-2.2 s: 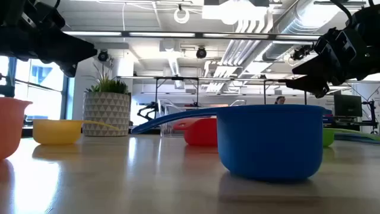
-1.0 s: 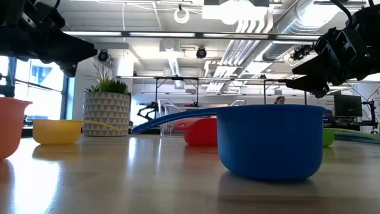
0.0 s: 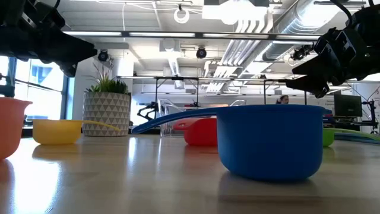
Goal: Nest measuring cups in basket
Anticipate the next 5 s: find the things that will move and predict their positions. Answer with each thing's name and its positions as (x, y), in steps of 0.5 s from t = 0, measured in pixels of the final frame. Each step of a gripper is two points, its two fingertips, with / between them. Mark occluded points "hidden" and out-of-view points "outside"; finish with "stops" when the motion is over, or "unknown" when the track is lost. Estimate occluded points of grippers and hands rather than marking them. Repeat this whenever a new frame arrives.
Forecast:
robot's left gripper: (96, 51)/(93, 47) (96, 51)/(93, 47) (96, 51)/(93, 47) (96, 51)/(94, 47) (99, 50)/(97, 46) (101, 45)/(99, 40) (101, 45)/(100, 39) (101, 33)/(99, 26) (99, 2)/outside outside (146, 15)/(148, 9)
robot's right gripper: (291, 74)/(286, 87) (291, 74)/(286, 87) (291, 74)/(286, 87) (291, 74)/(286, 87) (291, 73)/(286, 88) (291, 73)/(286, 88) (290, 72)/(287, 89) (284, 74)/(286, 92) (281, 51)/(282, 71) (289, 4)/(285, 26) outside/(286, 20)

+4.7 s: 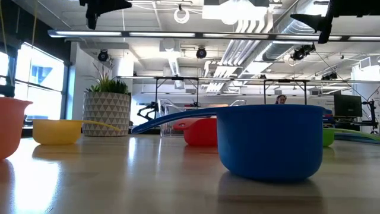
red measuring cup: (201, 131) (201, 131) (201, 131) (201, 131) (201, 131) (201, 131) (201, 131) (200, 131) (190, 115) (174, 91) (138, 53)
robot's left gripper: (133, 5)/outside (156, 27)/(160, 19) (179, 50)/(184, 43) (193, 76)/(198, 70) (198, 98)/(204, 93) (191, 109)/(197, 105) (187, 117)/(193, 113) (188, 127)/(195, 124) (191, 129)/(192, 129) (192, 114)/(192, 114) (156, 56)/(156, 56)
robot's right gripper: outside/(288, 16) (280, 5)/(281, 26) (272, 13)/(274, 34) (273, 15)/(275, 36) (274, 19)/(276, 39) (275, 22)/(277, 43) stops

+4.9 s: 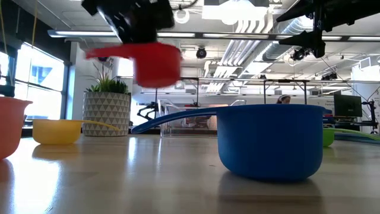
red measuring cup: (150, 62) (88, 15) (13, 21) (7, 44) (2, 64) (2, 71) (4, 73) (7, 81) (6, 86) (5, 105) (5, 118)
robot's left gripper: (166, 72)/(165, 72) (125, 11)/(124, 11) (44, 16)/(43, 16) (15, 44)/(13, 44) outside outside (3, 66)/(1, 66) (8, 67)/outside (8, 65)/outside (32, 68)/(20, 68) outside
robot's right gripper: (275, 23)/(277, 43) (275, 22)/(277, 43) (274, 26)/(278, 46) (272, 34)/(278, 52) (271, 38)/(277, 55) (270, 39)/(277, 56) (270, 39)/(277, 56) (270, 39)/(277, 56) (270, 39)/(277, 56) (271, 40)/(278, 57) (269, 44)/(277, 61)

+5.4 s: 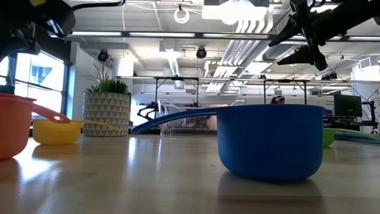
red measuring cup: (5, 118) (5, 118) (5, 118) (16, 118) stops
robot's left gripper: outside outside outside (22, 120)/(22, 118) (54, 116)/(53, 114) (53, 120)/(52, 117) (55, 99)/(54, 95) (76, 74)/(75, 71) (78, 87)/(76, 83) (72, 108)/(70, 106) (70, 125)/(68, 125)
robot's right gripper: (268, 47)/(276, 64) (257, 19)/(260, 41) (248, 22)/(252, 44) (248, 20)/(251, 42) (248, 8)/(250, 34) (241, 3)/(243, 31) outside/(240, 18) outside/(240, 17) outside/(240, 19) outside/(241, 21) outside/(241, 22)

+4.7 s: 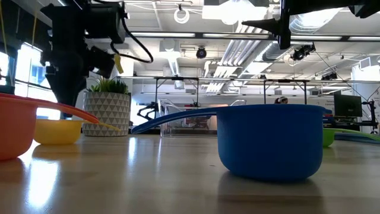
yellow measuring cup: (61, 131) (61, 131) (65, 113) (62, 91) (33, 49) (20, 46) (18, 70) (13, 78) (15, 93) (16, 108) (17, 113)
robot's left gripper: (70, 117)/(68, 116) (71, 127)/(69, 128) (68, 127)/(68, 127) (67, 89)/(66, 89) (12, 52)/(12, 51) outside outside outside outside (3, 88)/outside (34, 47)/(30, 35)
robot's right gripper: outside/(241, 22) outside/(241, 22) outside/(241, 23) outside/(241, 24) outside/(241, 25) outside/(241, 26) outside/(241, 27) outside/(241, 27) outside/(241, 27) outside/(241, 27) outside

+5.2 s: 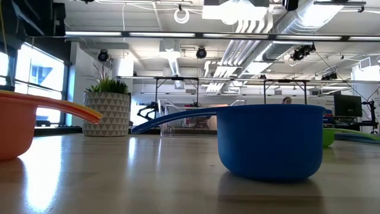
robot's left gripper: (50, 33)/(47, 22) (51, 37)/(48, 26) outside outside outside outside outside outside outside outside outside
robot's right gripper: outside outside/(246, 2) outside/(237, 8) stops

